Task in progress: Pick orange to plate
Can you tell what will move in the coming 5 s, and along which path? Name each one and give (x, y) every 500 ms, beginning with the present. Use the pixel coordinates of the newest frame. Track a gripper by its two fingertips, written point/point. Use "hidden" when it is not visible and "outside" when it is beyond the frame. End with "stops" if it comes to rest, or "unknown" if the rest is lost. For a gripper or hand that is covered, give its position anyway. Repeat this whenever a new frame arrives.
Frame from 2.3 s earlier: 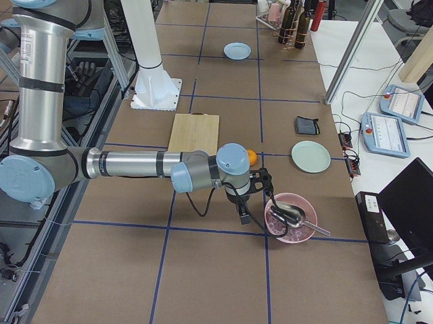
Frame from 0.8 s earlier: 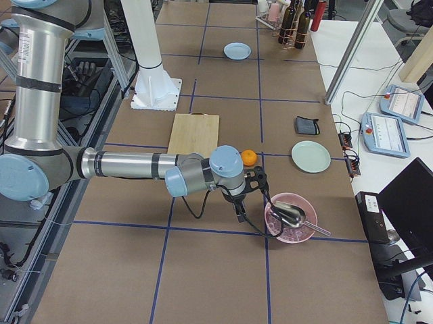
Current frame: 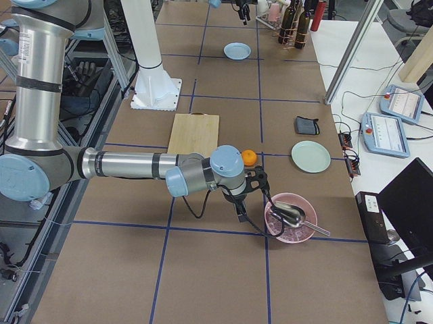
light blue plate: (237, 51) (237, 51) (237, 51) (237, 51) (239, 53) (243, 55) (245, 64) (245, 79) (246, 95) stops
robot's left gripper: (249, 21)/(245, 25) (245, 36)/(244, 40) (244, 40)/(243, 45) (242, 43)/(242, 47) (242, 45)/(241, 47) (243, 46)/(243, 46) (254, 56)/(254, 56) (251, 77)/(251, 77) (250, 85)/(250, 85) (249, 86)/(249, 86) (251, 79)/(248, 84)

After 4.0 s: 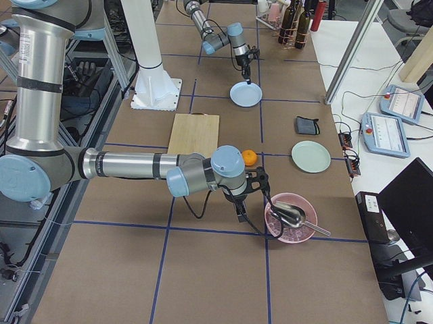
robot's left gripper: (250, 85)/(250, 85) (249, 86)/(249, 86) (251, 79)/(248, 84) (261, 49)/(256, 55) (255, 21)/(252, 25) (250, 3)/(245, 8) outside/(240, 1) stops
robot's right gripper: (237, 193)/(243, 216) (237, 194)/(243, 217) (239, 193)/(245, 215) (254, 175)/(262, 196) (265, 147)/(275, 164) (265, 120)/(275, 135) (261, 117)/(271, 131) (252, 129)/(259, 143) (248, 139)/(255, 153) (249, 147)/(255, 161) (248, 149)/(254, 162)

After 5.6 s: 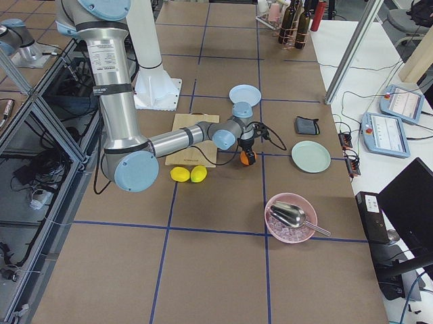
orange: (248, 158) (250, 146) (250, 128) (248, 108) (246, 91) (246, 92) stops
robot's right gripper: (245, 152)/(251, 164) (246, 148)/(251, 158) (249, 116)/(252, 126) (245, 94)/(246, 103) (246, 89)/(246, 97) (246, 92)/(246, 99) (248, 88)/(247, 97) (261, 85)/(262, 95) (278, 108)/(284, 120) (283, 146)/(294, 161) (251, 189)/(260, 208)

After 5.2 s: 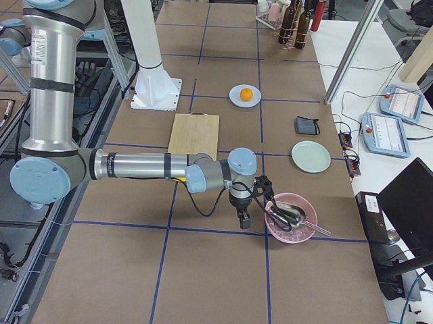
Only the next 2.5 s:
robot's right gripper: (237, 205)/(243, 226) (231, 208)/(236, 231) (230, 209)/(235, 233) (229, 212)/(232, 235) stops

